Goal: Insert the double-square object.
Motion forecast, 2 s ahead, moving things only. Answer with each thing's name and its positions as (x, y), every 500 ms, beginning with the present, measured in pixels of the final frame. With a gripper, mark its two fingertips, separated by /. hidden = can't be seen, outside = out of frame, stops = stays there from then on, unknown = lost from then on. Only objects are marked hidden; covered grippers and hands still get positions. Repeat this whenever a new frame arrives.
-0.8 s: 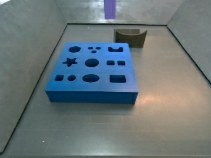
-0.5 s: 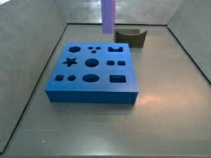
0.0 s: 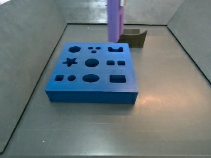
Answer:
purple double-square peg: (116, 19) (119, 25) (121, 31) (119, 40) (117, 49)
robot gripper: (122, 6)/(111, 5) (124, 17)/(115, 15) (125, 28)/(118, 25) (121, 38)/(117, 34) (116, 48)/(117, 43)

